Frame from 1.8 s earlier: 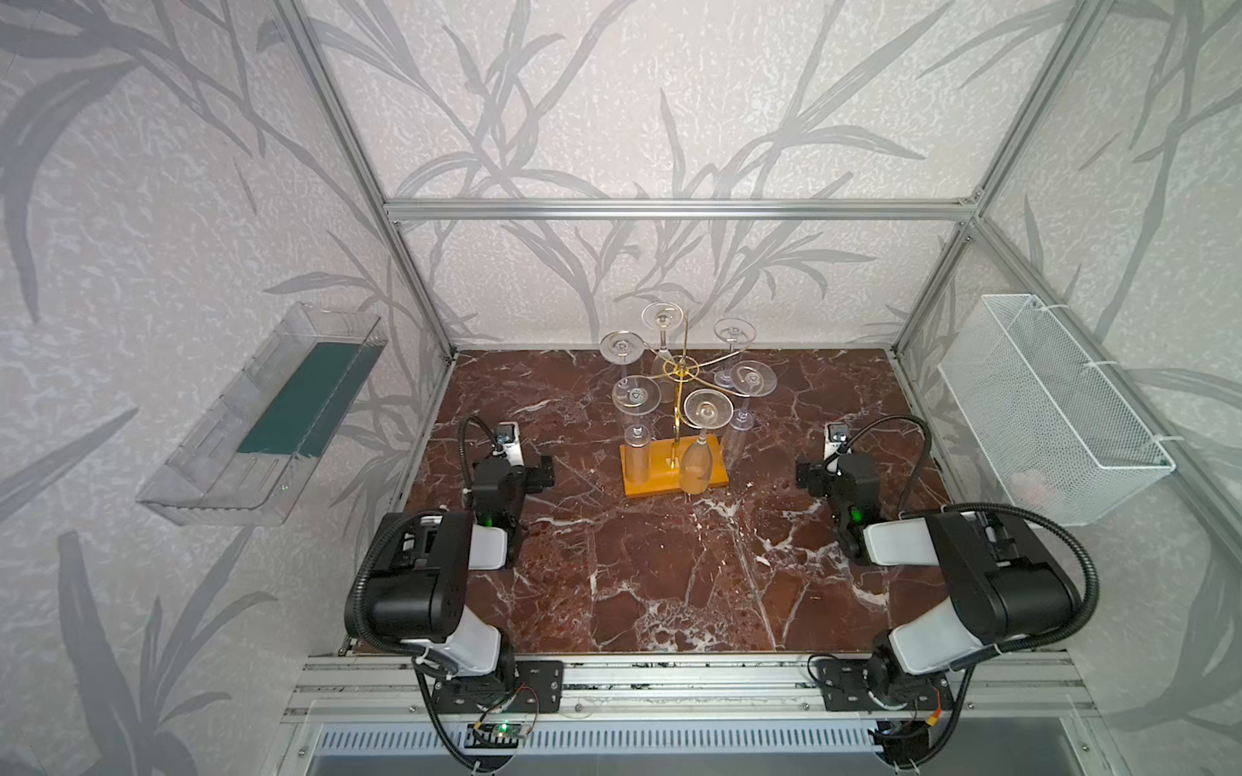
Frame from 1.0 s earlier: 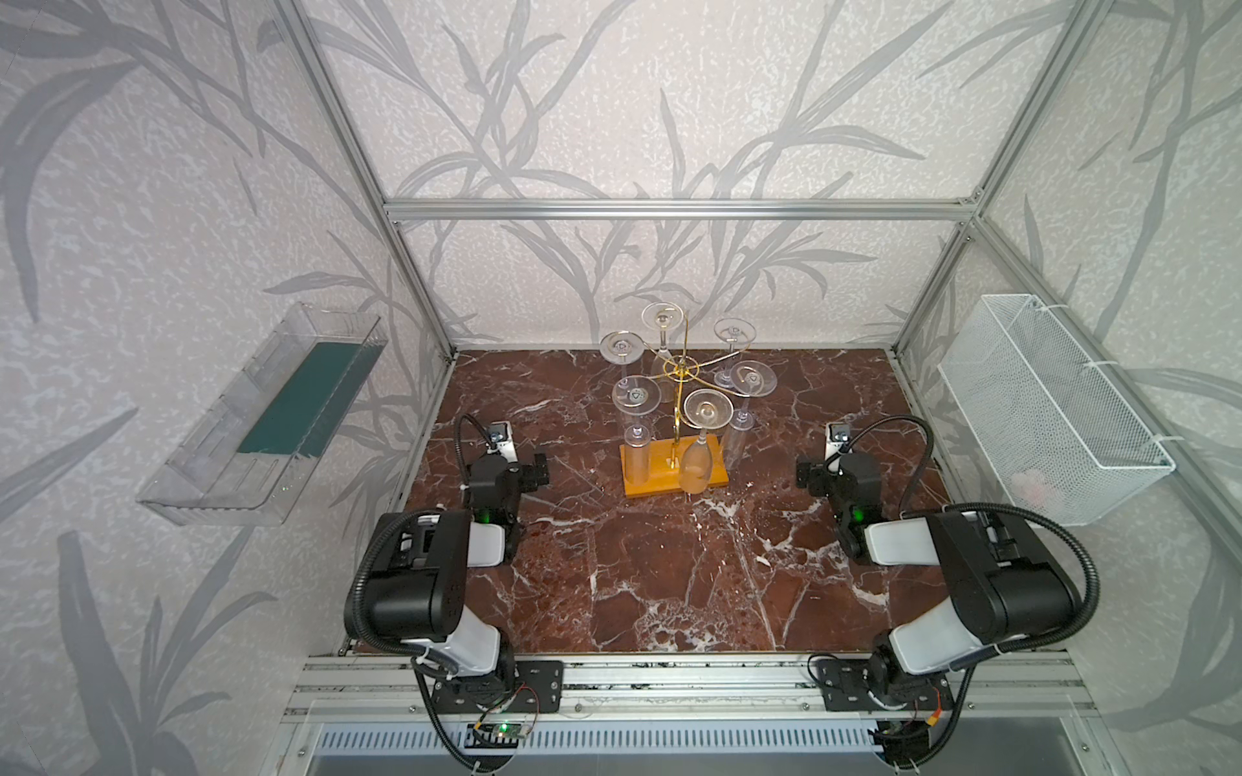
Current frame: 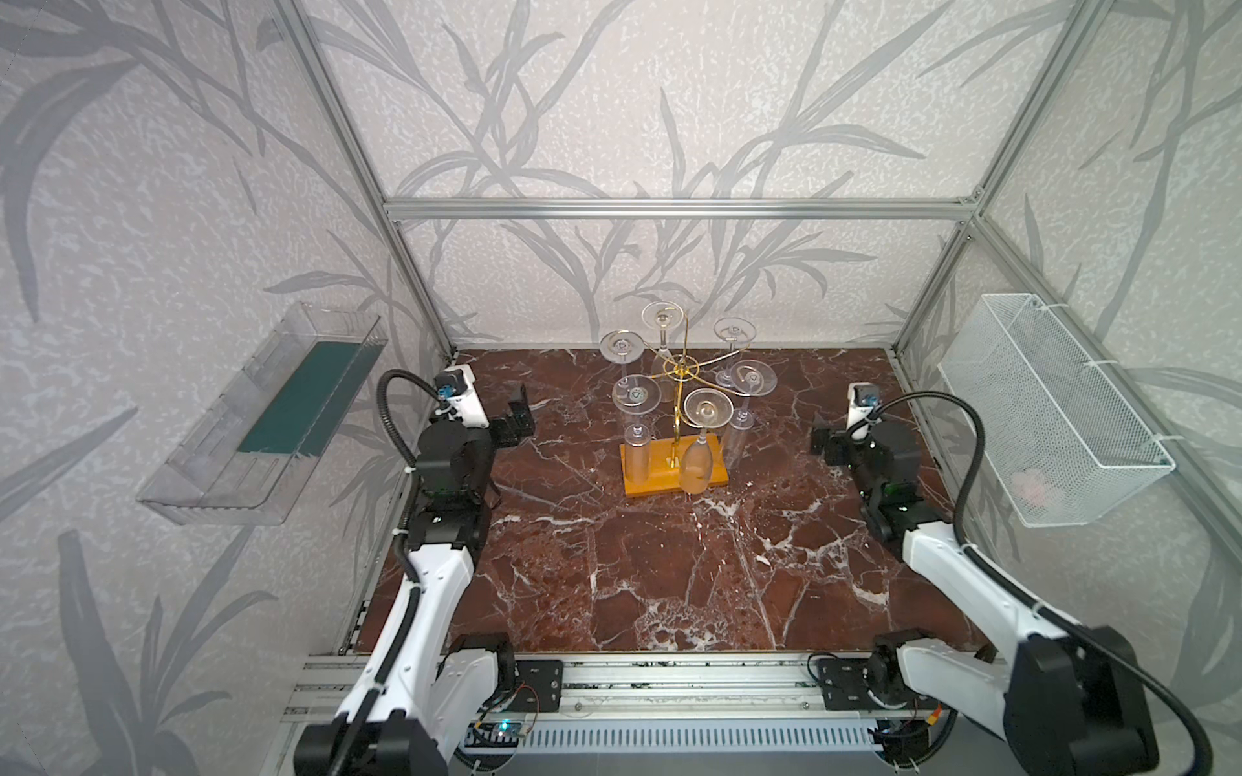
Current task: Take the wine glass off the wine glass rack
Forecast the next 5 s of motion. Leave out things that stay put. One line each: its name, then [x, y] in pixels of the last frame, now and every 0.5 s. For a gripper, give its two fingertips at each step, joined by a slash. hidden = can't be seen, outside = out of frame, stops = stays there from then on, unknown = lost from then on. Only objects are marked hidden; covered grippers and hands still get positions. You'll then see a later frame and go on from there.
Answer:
robot's left gripper: [471, 392]/[523, 387] [526, 383]/[557, 373] [576, 382]/[589, 364] [591, 374]/[600, 354] [599, 358]/[603, 342] [605, 352]/[608, 339] [606, 350]/[608, 345] [605, 347]/[605, 346] [603, 345]/[603, 344] [598, 336]/[598, 335] [602, 322]/[602, 321]
robot's right gripper: [815, 414]/[866, 412] [823, 398]/[873, 395] [813, 423]/[853, 422] [806, 434]/[840, 433] [805, 435]/[839, 435] [807, 438]/[841, 438] [809, 441]/[842, 441] [813, 445]/[846, 445] stops

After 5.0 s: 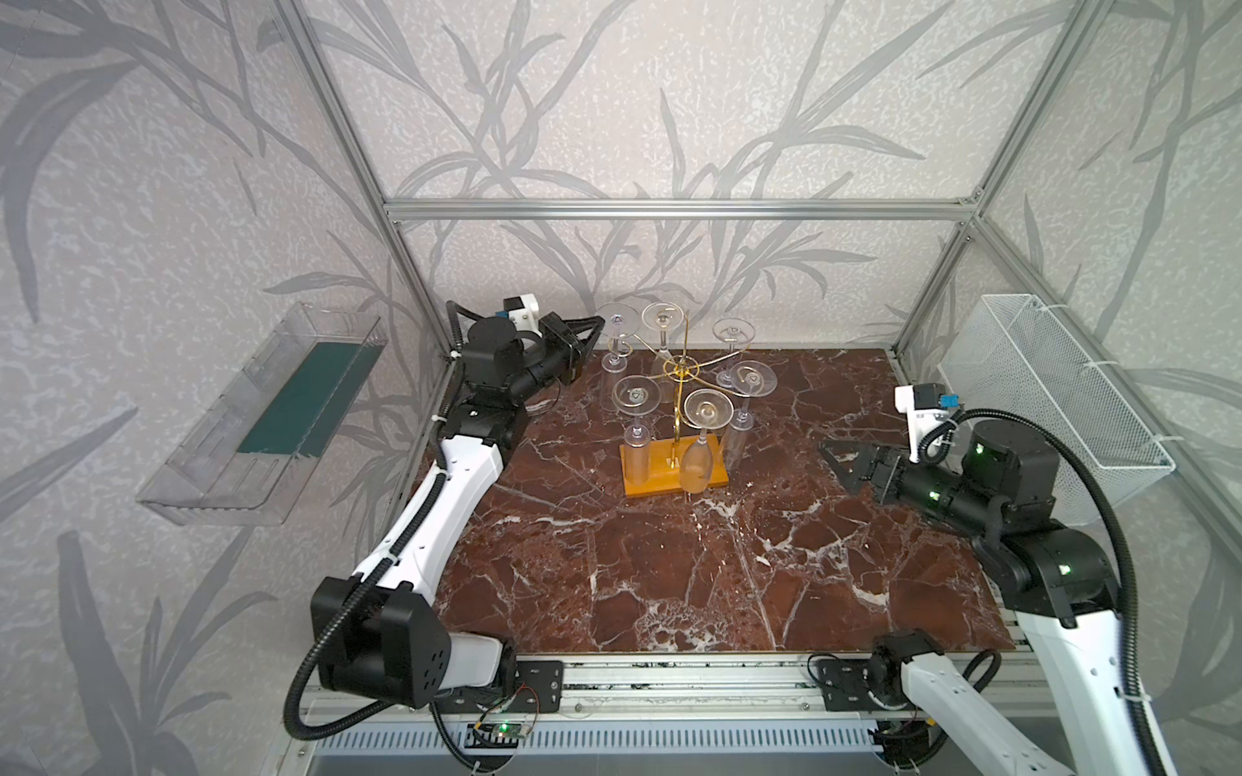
clear champagne flute: [613, 369] [628, 372] [633, 382] [616, 402] [579, 416] [539, 403] [543, 354] [608, 319] [668, 323] [705, 333] [720, 337]
robot's left gripper: [602, 322]/[602, 321] [616, 323]/[617, 322] [622, 343]/[622, 342] [605, 353]/[605, 352] [566, 374]/[567, 373] [554, 383]/[555, 382] [566, 354]/[567, 354] [642, 375]/[643, 376] [701, 426]/[702, 427] [723, 443]/[723, 444] [729, 450]/[730, 452]
robot's right gripper: [819, 443]/[850, 444] [818, 442]/[849, 443] [817, 442]/[848, 444] [817, 442]/[847, 443] [811, 440]/[840, 442] [813, 426]/[840, 426] [809, 397]/[825, 394] [772, 376]/[778, 367] [743, 389]/[749, 378] [723, 402]/[730, 393] [717, 405]/[721, 399]

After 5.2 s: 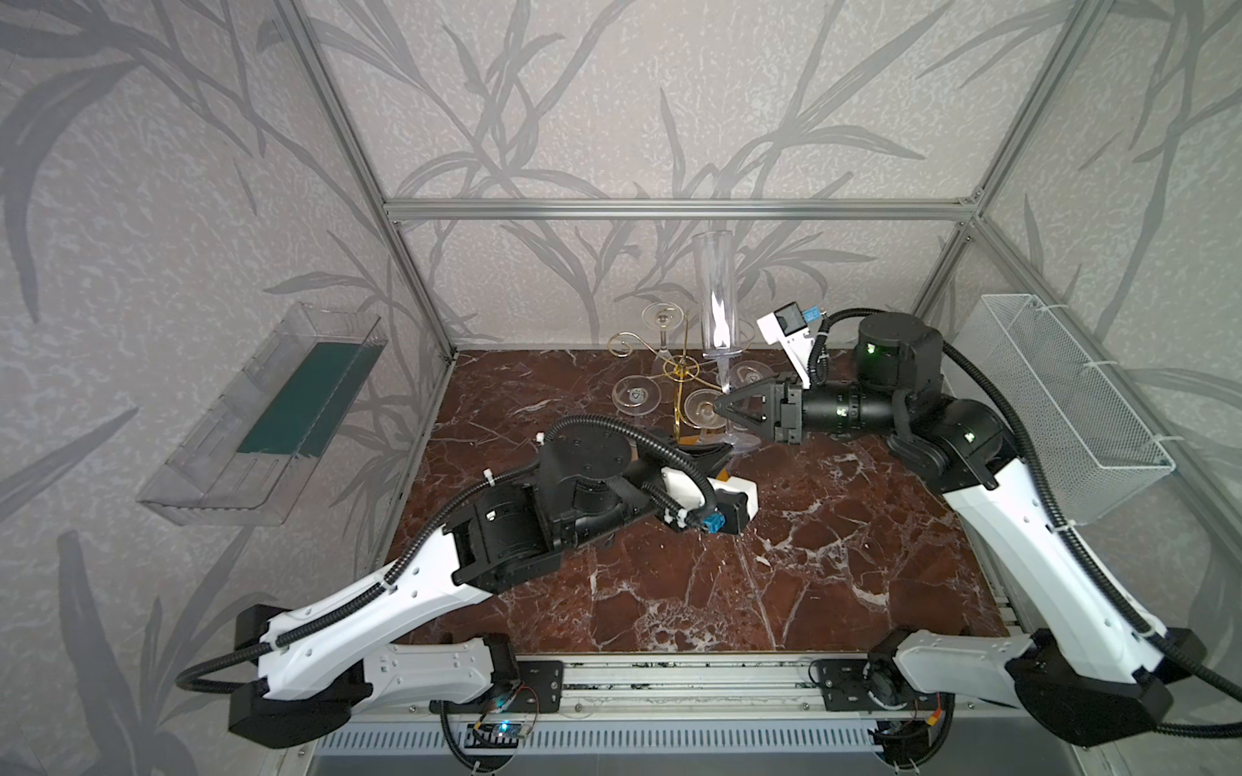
clear champagne flute: [722, 338] [734, 333] [752, 330] [756, 350] [735, 385] [720, 396] [706, 407] [671, 426] [618, 450] [580, 461] [563, 448]
robot's left gripper: [731, 451]/[731, 453] [729, 430]/[736, 476] [718, 413]/[738, 467] [670, 385]/[707, 441] [660, 339]/[692, 376] [698, 346]/[719, 369] [710, 359]/[721, 370] [690, 374]/[701, 385] [593, 413]/[612, 424] [556, 430]/[582, 438] [546, 404]/[572, 407]
robot's right gripper: [714, 407]/[716, 404] [715, 404]/[716, 403] [736, 393]/[737, 392] [752, 409]/[753, 407] [730, 451]/[731, 449] [713, 465]/[713, 464] [712, 470]/[713, 468] [723, 495]/[745, 444] [784, 485]/[821, 438] [817, 478]/[865, 443] [820, 472]/[871, 441]

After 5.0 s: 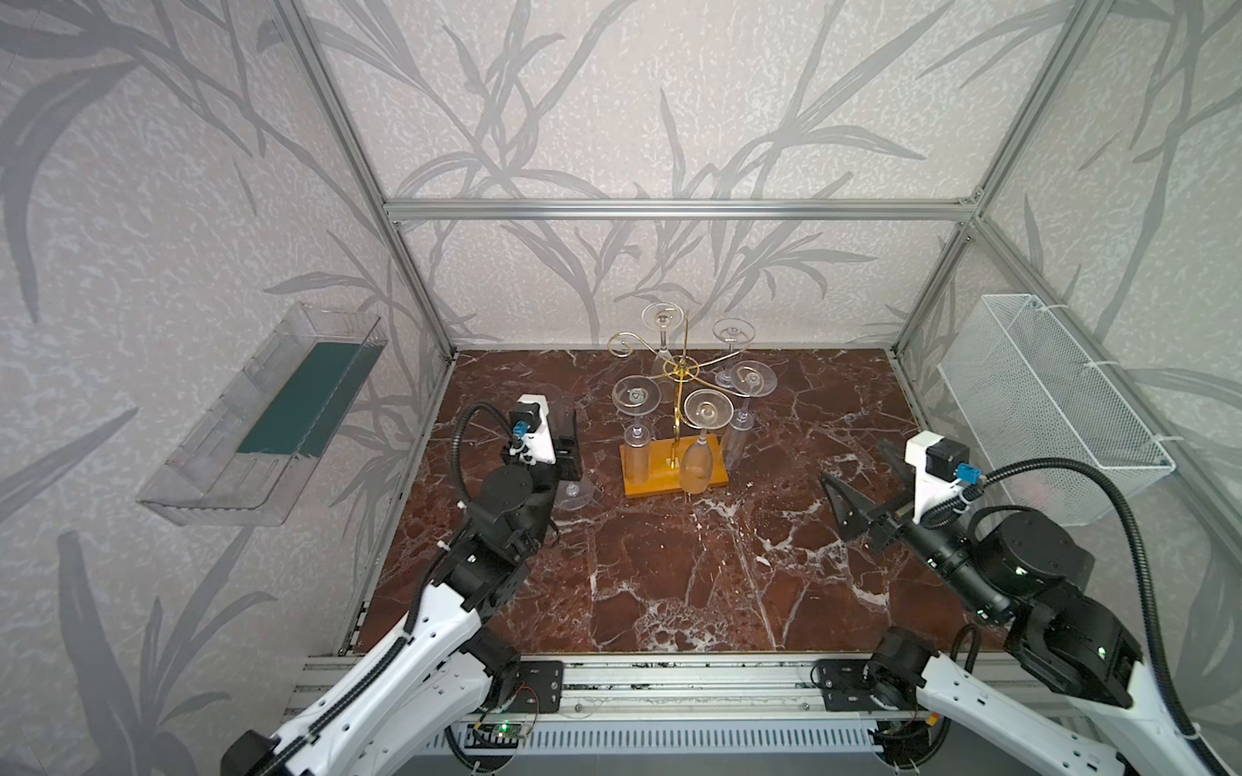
clear champagne flute: [563, 450] [571, 426] [582, 412] stops
robot's left gripper: [546, 407]/[572, 410] [561, 384]/[582, 386] [575, 366]/[595, 369] [579, 370]/[599, 373] [578, 371]/[597, 374] [570, 376]/[602, 381] [554, 377]/[601, 382] [514, 379]/[569, 379] [504, 409]/[557, 404] [552, 430]/[580, 417] [574, 404]/[591, 386]
robot's right gripper: [820, 472]/[871, 441] [815, 466]/[873, 443] [825, 457]/[886, 438] [817, 455]/[878, 435] [815, 454]/[876, 434] [816, 454]/[878, 435] [817, 452]/[879, 433] [832, 420]/[897, 409] [801, 429]/[857, 411] [789, 450]/[838, 429] [779, 451]/[825, 439]

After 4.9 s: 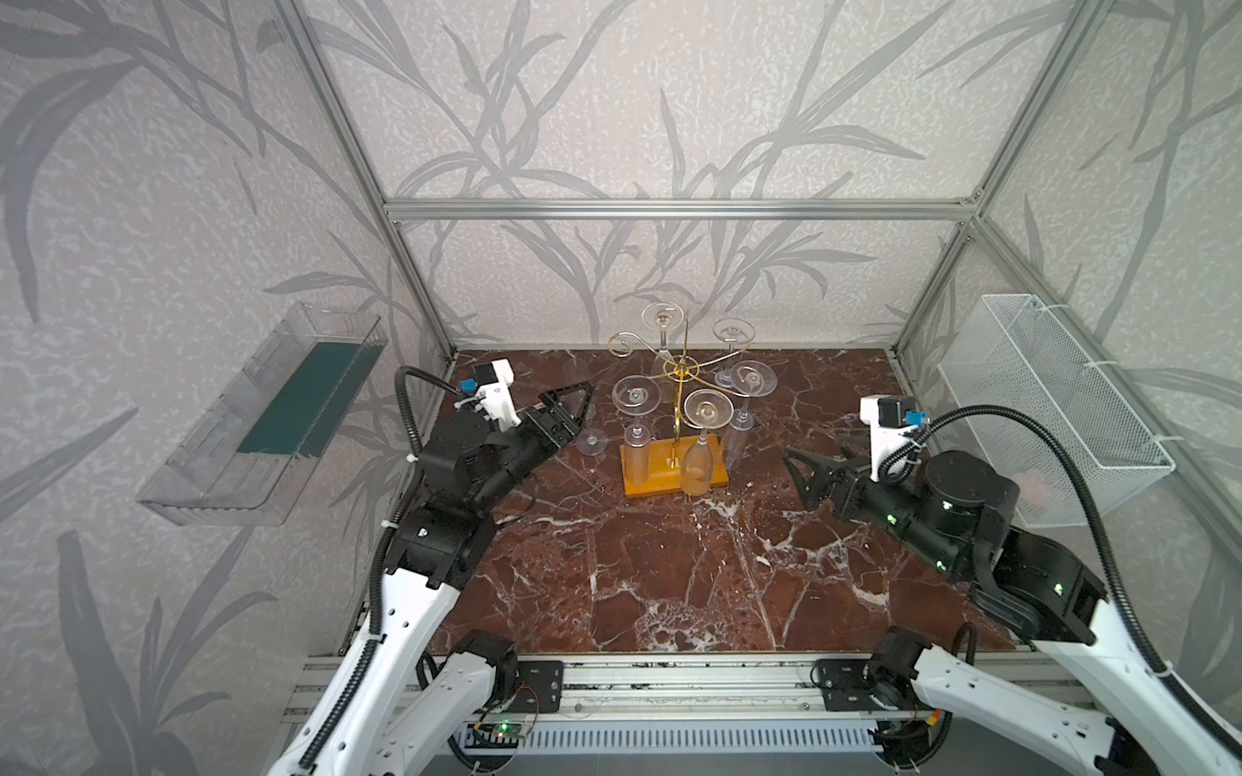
clear champagne flute: [637, 435] [637, 435] [637, 435] [637, 435] [641, 435] [634, 433] [624, 427] [622, 414] [632, 408] [642, 416] [646, 437]
robot's left gripper: [571, 405]/[591, 387] [596, 414]/[604, 394] [637, 417]/[643, 402] [635, 415]/[637, 407] [631, 412]/[632, 407] [627, 408]/[627, 408] [616, 401]/[616, 401] [617, 391]/[617, 391] [633, 379]/[633, 379] [638, 390]/[638, 389] [640, 410]/[640, 409]
robot's right gripper: [783, 451]/[829, 438] [767, 453]/[811, 443] [770, 456]/[814, 448] [777, 464]/[819, 458] [777, 464]/[818, 459] [781, 466]/[823, 462] [791, 471]/[832, 467] [794, 473]/[835, 469] [793, 473]/[835, 469] [783, 475]/[825, 471] [774, 477]/[816, 472]

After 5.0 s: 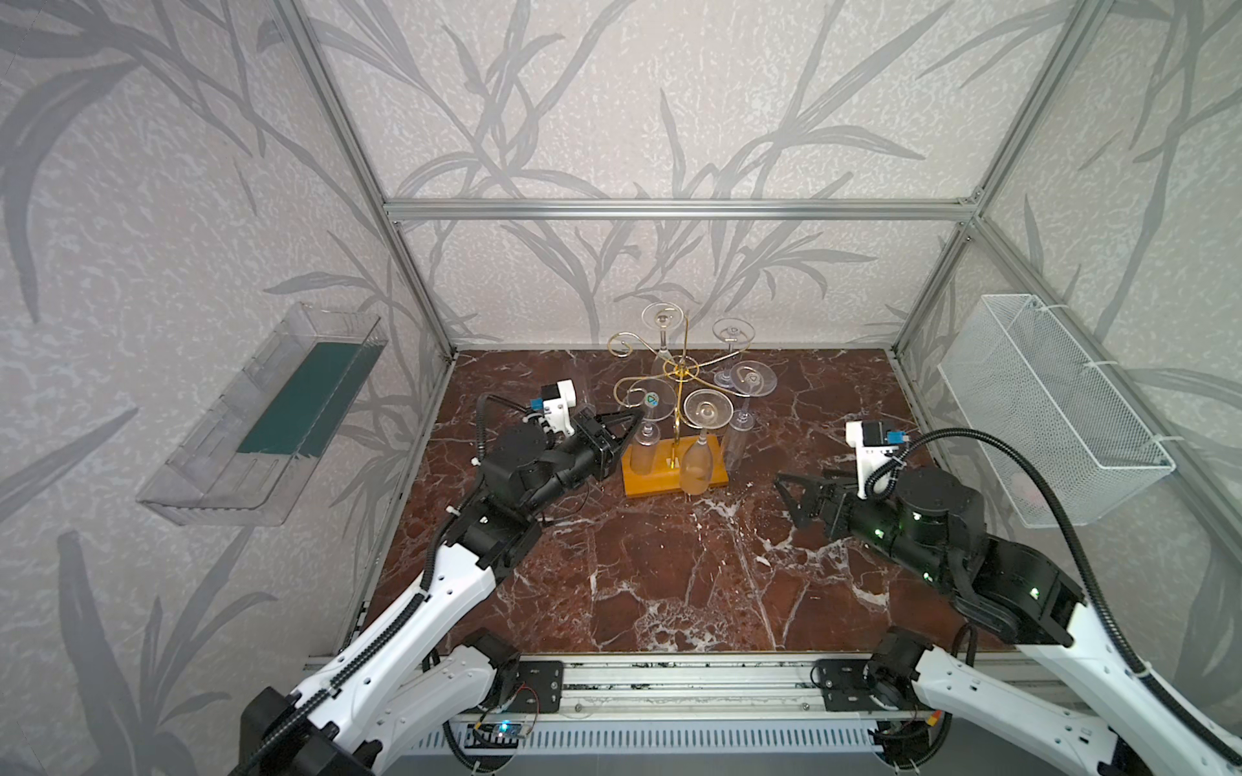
clear champagne flute: [646, 438] [607, 454] [546, 431] [539, 373] [564, 324] [623, 312] [670, 314] [678, 314] [685, 314] [696, 345] [707, 376]
robot's left gripper: [639, 411]/[639, 411] [612, 432]/[612, 432] [574, 444]/[575, 443] [578, 400]/[578, 400] [612, 395]/[612, 396] [656, 403]/[656, 403] [696, 420]/[696, 420] [703, 418]/[703, 418] [686, 402]/[702, 437] [628, 376]/[666, 422] [667, 362]/[688, 396]
robot's right gripper: [774, 477]/[816, 472] [766, 477]/[808, 470] [763, 471]/[806, 462] [738, 424]/[781, 398] [724, 390]/[765, 351] [708, 392]/[744, 350] [693, 390]/[715, 361] [690, 378]/[694, 372] [688, 376]/[690, 374] [722, 410]/[724, 407] [726, 447]/[727, 444]

